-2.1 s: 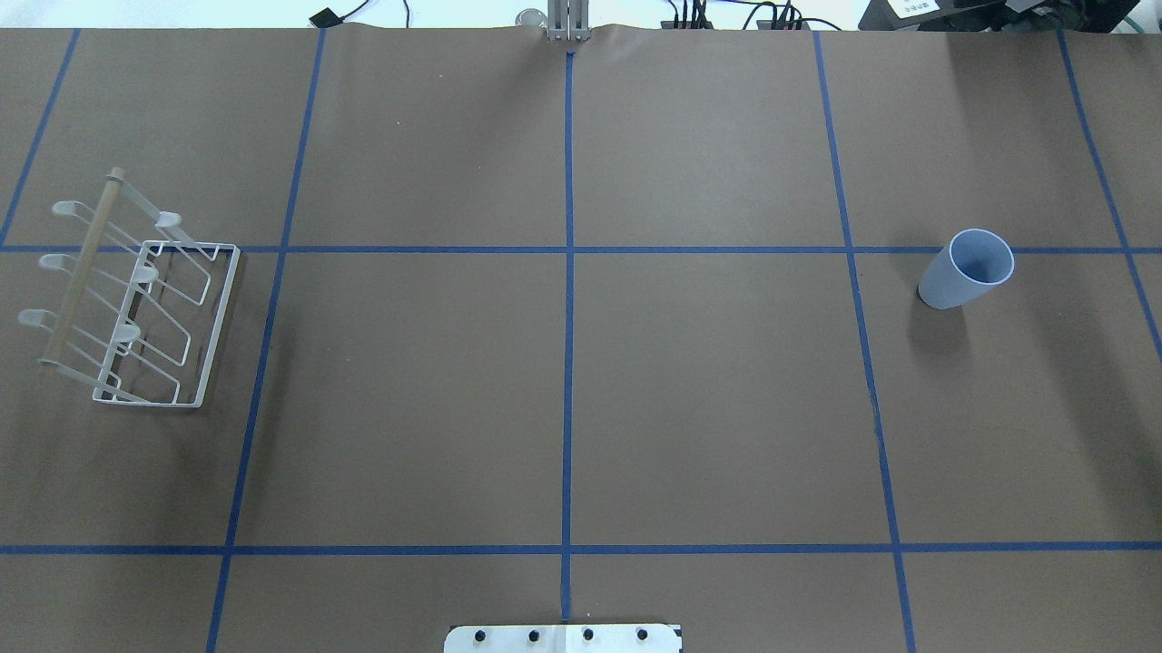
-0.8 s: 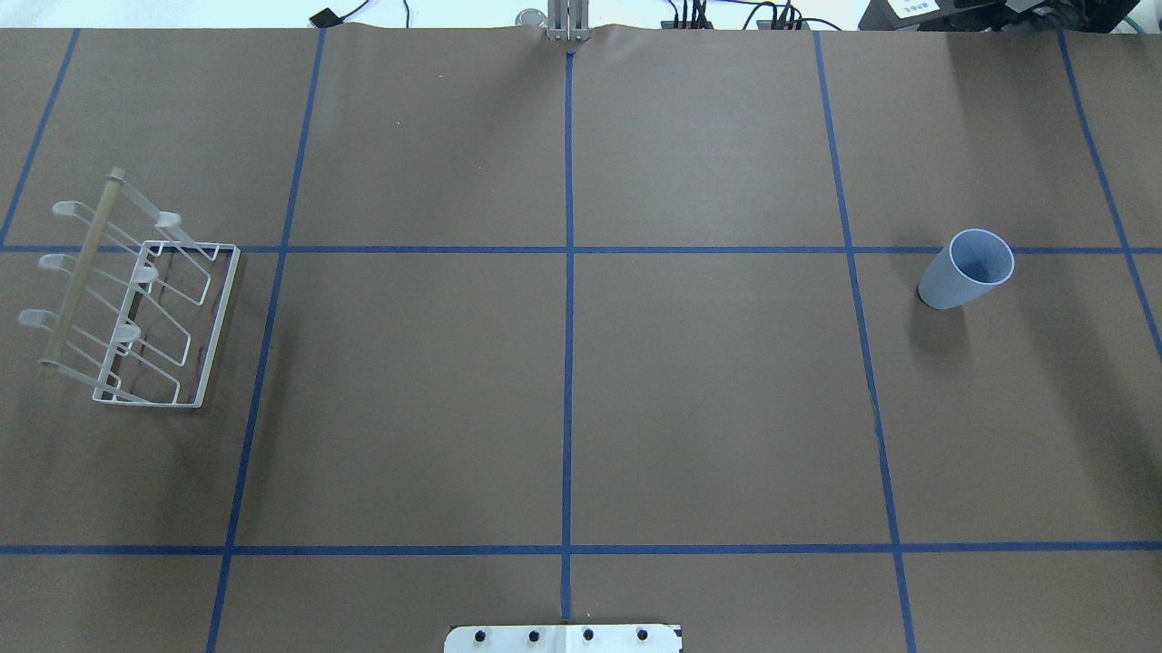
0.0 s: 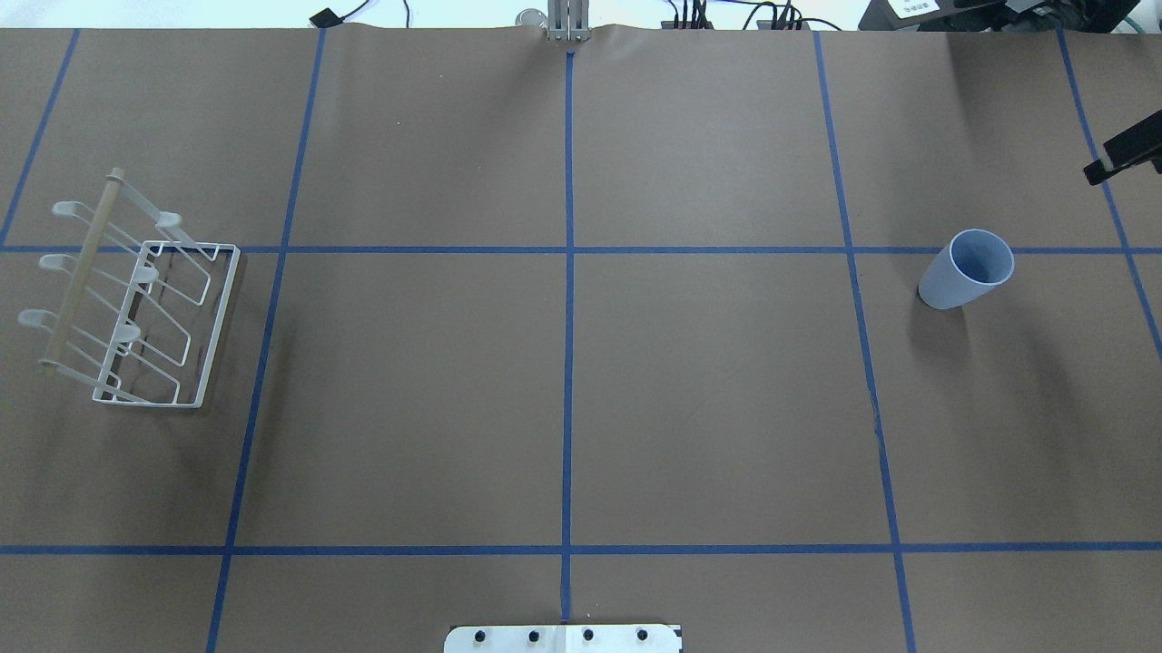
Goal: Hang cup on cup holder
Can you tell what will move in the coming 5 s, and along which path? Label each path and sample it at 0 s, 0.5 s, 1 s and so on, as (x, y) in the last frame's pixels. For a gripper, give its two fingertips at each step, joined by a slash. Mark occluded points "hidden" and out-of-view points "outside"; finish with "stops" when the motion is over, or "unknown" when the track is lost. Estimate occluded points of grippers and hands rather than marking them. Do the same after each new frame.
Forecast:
light blue cup: (964, 270) (964, 270) (964, 270) (964, 270) (964, 270) (953, 259) (924, 229) (885, 188) (859, 177) (791, 217) (720, 244)
robot's left gripper: outside outside outside outside outside outside outside outside/(64, 111) (185, 84)/(229, 43) (331, 116)/(362, 41) (498, 200)/(512, 100)
robot's right gripper: (1127, 178)/outside (1043, 222)/(1104, 212) (1027, 246)/(1087, 239) (1009, 269)/(1067, 260) (1007, 276)/(1049, 269) (1016, 261)/(1021, 260) (970, 216)/(973, 216) (930, 178)/(932, 178) (918, 182)/(918, 183) (831, 235)/(830, 236) (727, 264)/(726, 266)

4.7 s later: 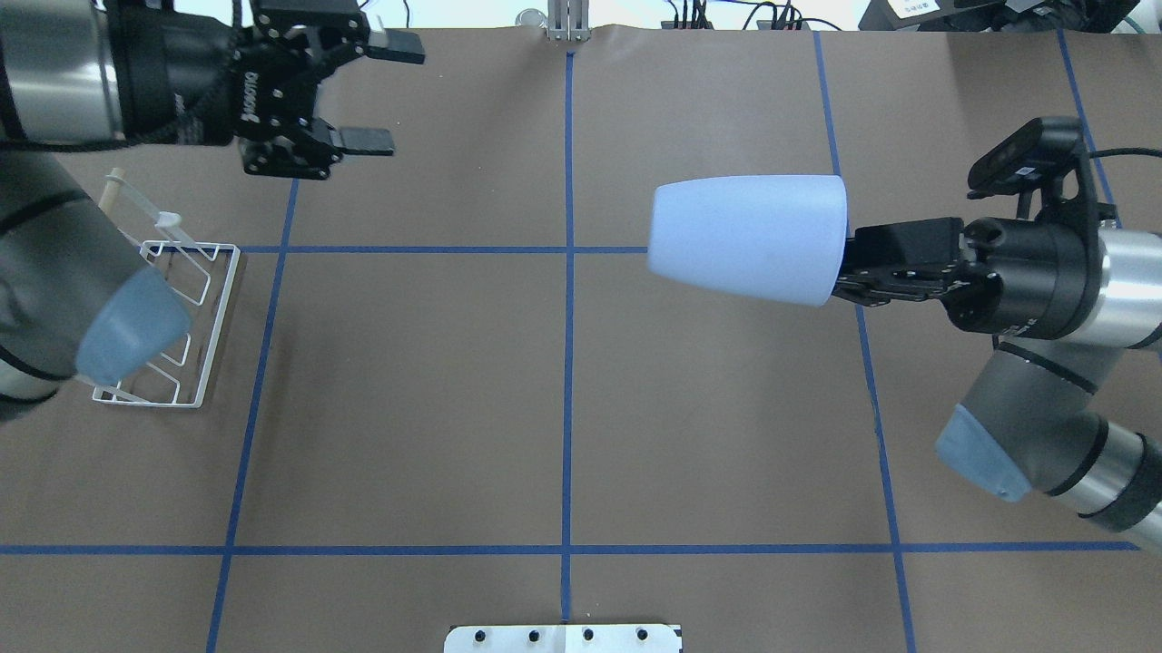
light blue cup: (752, 238) (704, 248) (693, 254) (691, 258) (693, 259) (695, 262) (697, 266) (632, 168) (535, 109) (349, 83) (225, 100)
robot's left gripper: (393, 139)/(419, 54) (527, 217)/(537, 111) (574, 237)/(584, 121) (604, 283)/(619, 169) (613, 294)/(626, 180) (633, 297)/(645, 213) (625, 298)/(637, 213) (571, 195)/(582, 110) (483, 128)/(512, 70) (280, 60)/(325, 30) (159, 78)/(214, 72)
robot's right gripper: (781, 251)/(780, 253) (722, 267)/(721, 268) (715, 273)/(714, 275) (715, 274)/(713, 276) (717, 275)/(715, 277) (717, 274)/(714, 279) (760, 260)/(738, 290) (885, 151)/(870, 191) (963, 104)/(993, 115) (1081, 80)/(1145, 73) outside

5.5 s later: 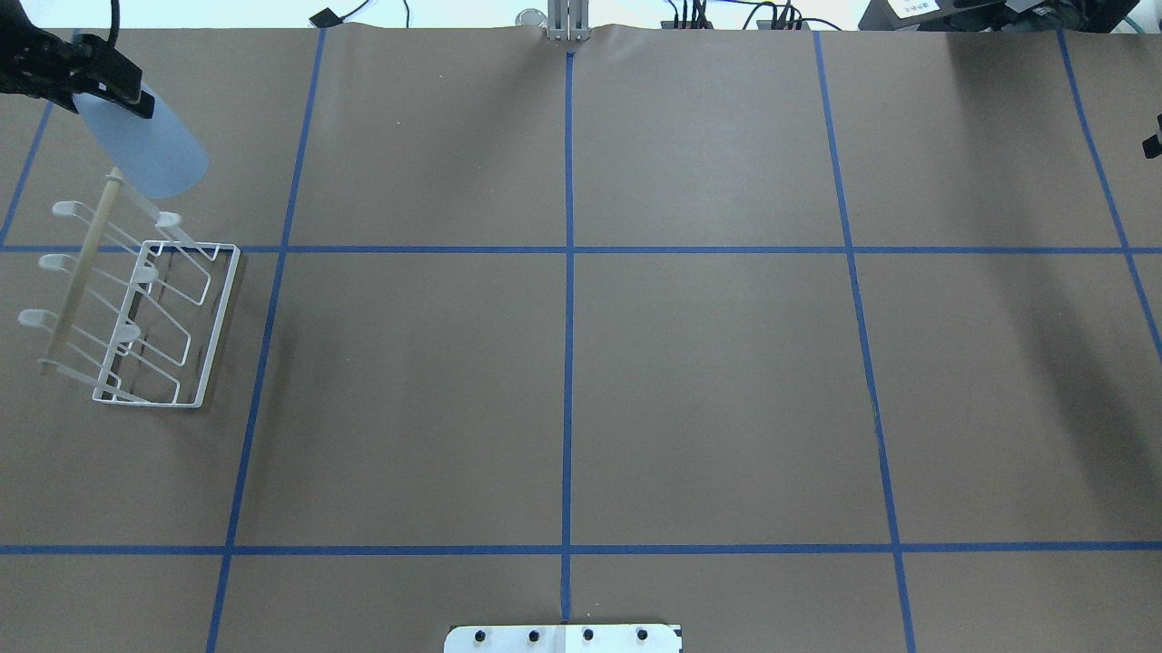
light blue cup: (145, 138) (148, 153) (150, 169) (153, 185) (172, 209) (192, 233) (201, 245) stops
robot's left gripper: (103, 110)/(160, 114) (91, 113)/(148, 120) (103, 129)/(159, 136) (124, 156)/(178, 163) (124, 182)/(179, 191) (98, 185)/(168, 200) (50, 158)/(124, 169) outside/(8, 170) outside outside outside

